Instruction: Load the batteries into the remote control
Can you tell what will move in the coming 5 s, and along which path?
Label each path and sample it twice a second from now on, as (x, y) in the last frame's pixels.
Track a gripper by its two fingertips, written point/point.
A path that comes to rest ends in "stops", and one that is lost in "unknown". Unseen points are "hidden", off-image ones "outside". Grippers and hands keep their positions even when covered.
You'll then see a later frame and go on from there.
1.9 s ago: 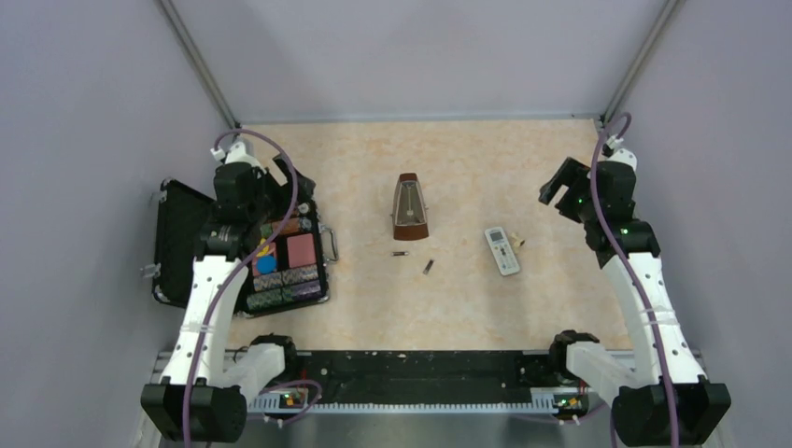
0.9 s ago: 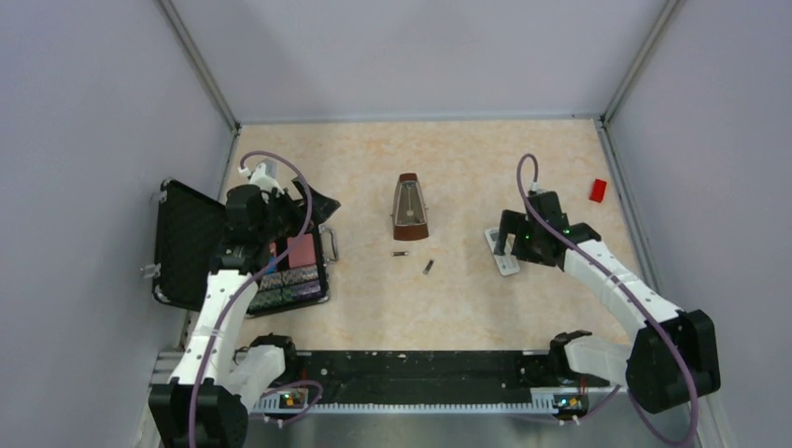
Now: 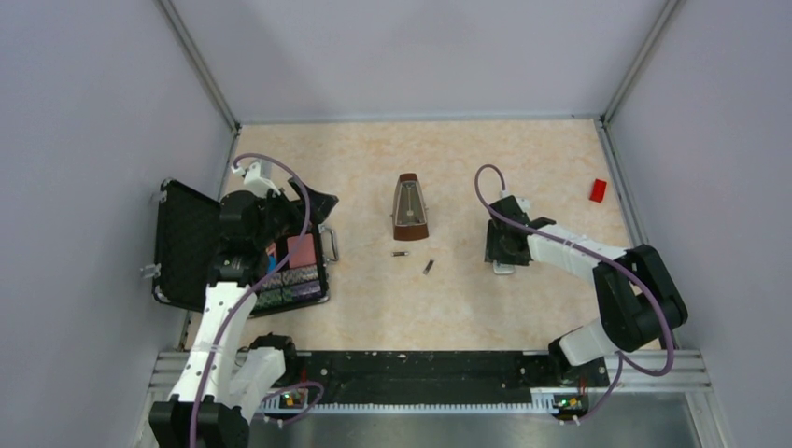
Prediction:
white remote control: (501, 250) (482, 231) (439, 207) (402, 208) (397, 210) (394, 214) (398, 225) (392, 233) (387, 222) stops
robot's left gripper: (309, 206)/(334, 197) (310, 205)/(335, 199) (345, 182)/(360, 189) (389, 187)/(401, 197) (395, 186)/(400, 190) (386, 189)/(394, 187) (387, 216)/(398, 204) (382, 222)/(393, 209) (373, 206)/(385, 201) (382, 194)/(385, 193) (382, 196)/(384, 196)
robot's right gripper: (492, 259)/(511, 261) (473, 241)/(490, 242) (430, 208)/(438, 208) (398, 226)/(399, 224) (393, 228)/(394, 227) (390, 222)/(393, 223) (387, 233)/(400, 234) (388, 242)/(391, 242) (381, 232)/(383, 231) stops

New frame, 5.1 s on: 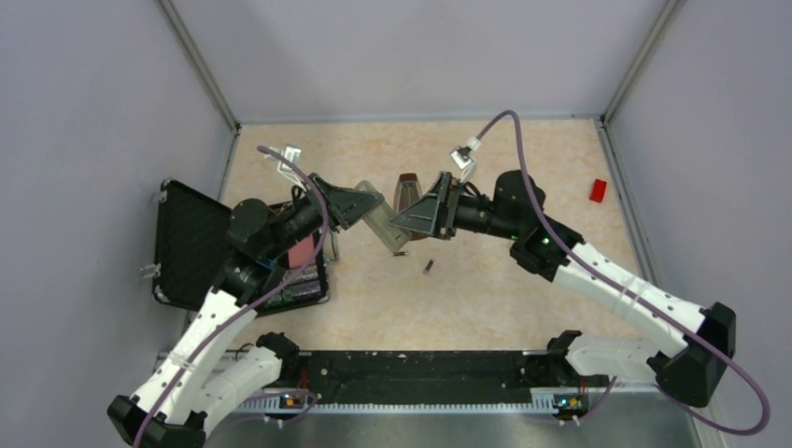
white remote control: (384, 217) (375, 212) (373, 210) (374, 214) stops
robot's right gripper: (389, 220)/(399, 224) (399, 226)/(409, 231) (395, 224)/(398, 227) (392, 225)/(395, 228) (389, 227)/(392, 231) (387, 227)/(391, 230) (389, 233)/(392, 237) (386, 229)/(392, 235) (386, 229)/(390, 233) stops

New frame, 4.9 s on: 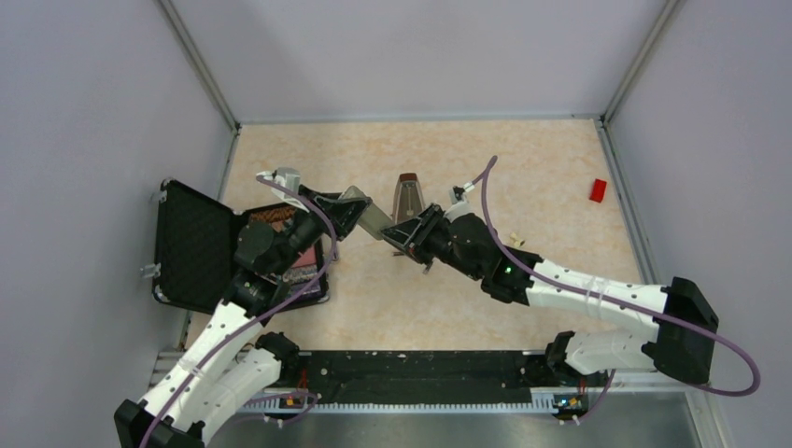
white remote control: (368, 214) (367, 215) (366, 217) (365, 218) (365, 218) (364, 219) (372, 235) (382, 243) (391, 239) (401, 236) (399, 259)
gray battery cover: (377, 225) (376, 226) (375, 228) (374, 229) (374, 229) (373, 230) (380, 246) (392, 253) (404, 247) (417, 241) (415, 261)
robot's left gripper: (364, 194)/(370, 197) (363, 195)/(369, 198) (366, 200)/(371, 204) (364, 199)/(370, 202) (363, 199)/(369, 202) (363, 201)/(369, 203) (366, 212)/(372, 213) (366, 222)/(369, 219) (368, 216)/(369, 212) (372, 234)/(376, 227) (383, 245)/(392, 243)
robot's right gripper: (381, 231)/(384, 235) (381, 229)/(386, 235) (384, 225)/(387, 230) (383, 228)/(387, 233) (381, 230)/(384, 233) (379, 231)/(383, 235) (382, 238)/(390, 244) (396, 245)/(417, 256) (377, 242)/(380, 245) (404, 243)/(406, 244) (406, 270)/(408, 270)

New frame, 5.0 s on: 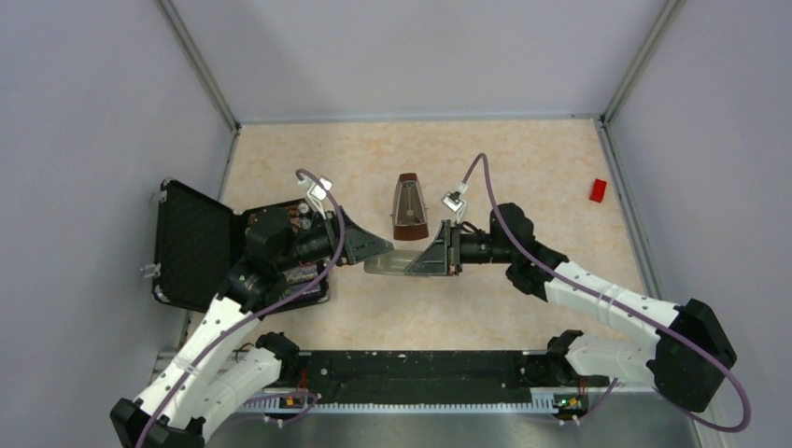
white remote control: (398, 261) (398, 262) (401, 262) (396, 285) (395, 289) stops
gray battery cover: (415, 262) (415, 264) (417, 265) (409, 289) (408, 293) stops
robot's left gripper: (382, 245)/(392, 244) (376, 261)/(388, 261) (387, 261)/(390, 260) (385, 288)/(389, 286) stops
robot's right gripper: (406, 270)/(408, 271) (408, 271)/(409, 271) (407, 268)/(412, 269) (441, 266)/(455, 272) (419, 283)/(430, 287) (411, 289)/(417, 292) (411, 295)/(416, 298) (407, 292)/(412, 294) stops

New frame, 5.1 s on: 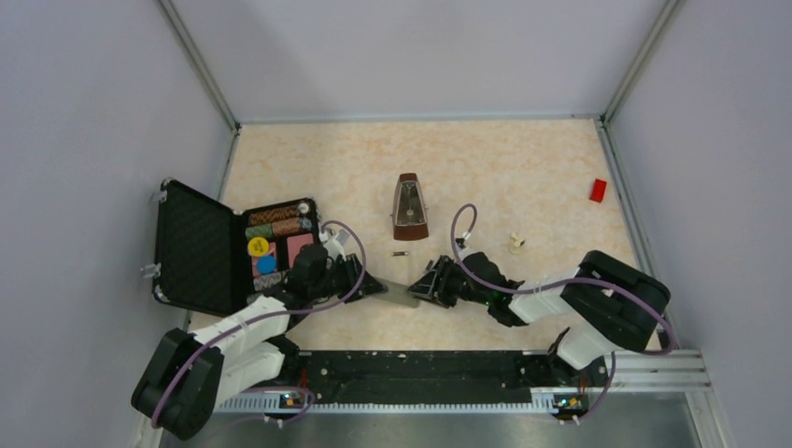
white remote control: (394, 292) (392, 290) (390, 288) (389, 286) (388, 285) (388, 286) (391, 287) (401, 291) (407, 294) (411, 299) (404, 290)
gray battery cover: (406, 296) (404, 293) (403, 289) (409, 264) (430, 260) (457, 273) (467, 278) (467, 278) hidden hidden hidden
robot's left gripper: (381, 292)/(386, 290) (379, 292)/(385, 289) (375, 290)/(382, 287) (373, 286)/(380, 283) (374, 285)/(380, 282) (373, 285)/(380, 282) (372, 285)/(379, 284) (389, 284)/(393, 286) (398, 287)/(401, 290) (403, 294)/(403, 298) (399, 267)/(402, 275)
robot's right gripper: (407, 290)/(413, 295) (405, 289)/(410, 293) (402, 285)/(408, 289) (400, 255)/(407, 259) (426, 254)/(440, 259) (468, 275)/(487, 282) (474, 276)/(496, 279) (424, 289)/(438, 276) (411, 308)/(419, 289) (413, 313)/(413, 311) (396, 298)/(396, 295)

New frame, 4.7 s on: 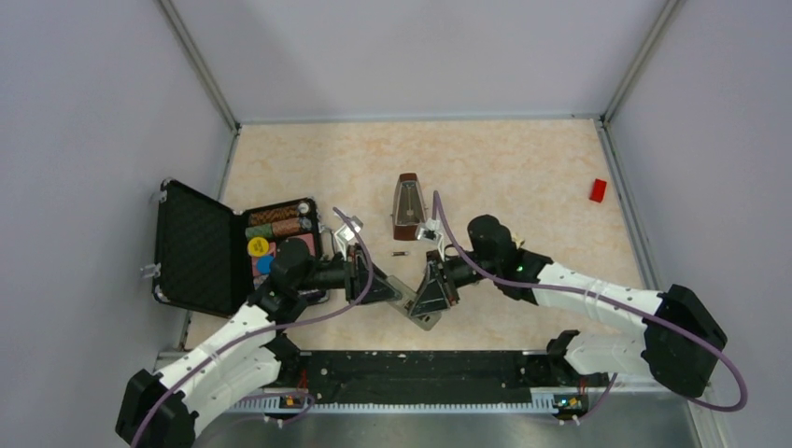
white remote control: (413, 302) (398, 283) (391, 280) (377, 279) (357, 273) (353, 273) (341, 276) (328, 279) stops
small dark battery: (400, 254) (400, 254) (400, 254) (400, 254) (400, 254) (400, 254) hidden hidden hidden (405, 286) (406, 300)
robot's left gripper: (401, 289)/(402, 294) (394, 255)/(397, 261) (391, 254)/(393, 255) (381, 257)/(385, 259) (350, 253)/(356, 253) (349, 254)/(355, 253) (336, 254)/(342, 253) (312, 260)/(319, 257) stops
robot's right gripper: (408, 312)/(408, 309) (390, 288)/(390, 286) (386, 281)/(387, 276) (402, 259)/(413, 255) (421, 256)/(434, 256) (430, 265)/(442, 266) (405, 259)/(420, 257) (393, 249)/(403, 249) (394, 250)/(403, 249) (398, 258)/(407, 256) (403, 277)/(418, 283)

